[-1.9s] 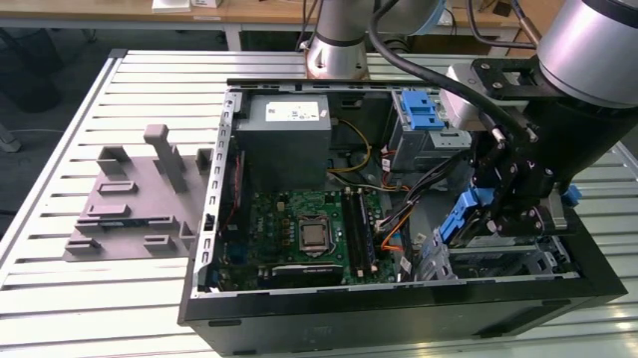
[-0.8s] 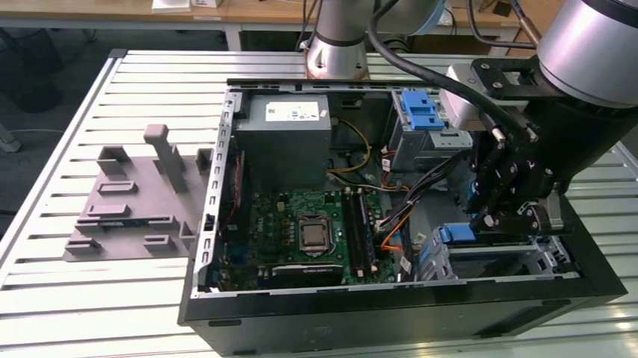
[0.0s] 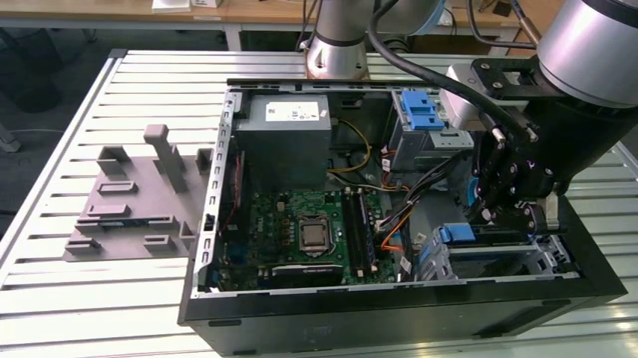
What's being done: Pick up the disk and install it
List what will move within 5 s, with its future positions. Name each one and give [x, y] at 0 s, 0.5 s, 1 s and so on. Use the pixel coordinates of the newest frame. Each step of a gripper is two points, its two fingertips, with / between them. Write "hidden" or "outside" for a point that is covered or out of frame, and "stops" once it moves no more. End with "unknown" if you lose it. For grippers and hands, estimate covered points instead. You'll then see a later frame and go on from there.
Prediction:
gripper: [476, 219]/[477, 219] [476, 219]/[477, 219] [476, 219]/[477, 219] [477, 219]/[477, 219] [487, 219]/[488, 219] [502, 218]/[502, 218] [515, 217]/[516, 217] [518, 216]/[519, 216] [518, 212]/[519, 213] [521, 208]/[521, 209] [517, 199]/[518, 199]

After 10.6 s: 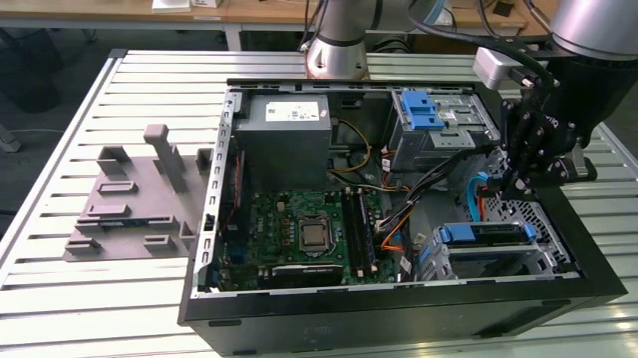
gripper: [508, 191]/[511, 196] [508, 199]/[511, 204] [507, 206]/[509, 211] [504, 208]/[507, 212] [505, 215]/[508, 220] [504, 217]/[507, 222] stops

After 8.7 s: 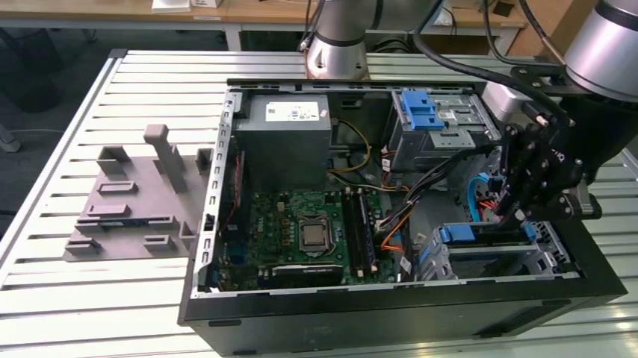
gripper: [504, 214]/[510, 224] [507, 218]/[508, 220] [507, 219]/[508, 219] [507, 218]/[508, 219] [507, 218]/[508, 219] [509, 217]/[509, 217] [510, 212]/[510, 213] [500, 212]/[500, 213] [503, 206]/[503, 206] [508, 198]/[508, 198] [509, 189]/[509, 189]

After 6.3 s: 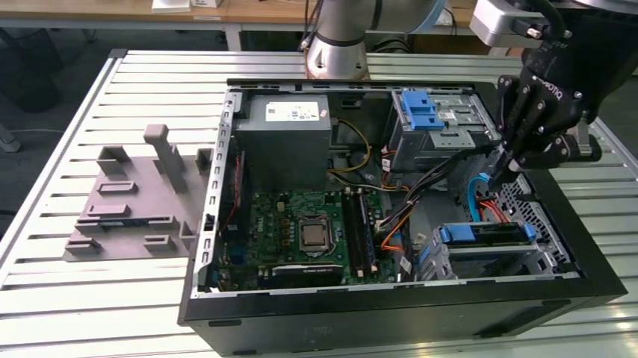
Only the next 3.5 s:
gripper: [502, 179]/[502, 179] [499, 178]/[502, 183] [495, 176]/[501, 186] [493, 176]/[499, 186] [494, 173]/[500, 182] [494, 171]/[500, 180] [491, 174]/[496, 184] [488, 178]/[494, 187]

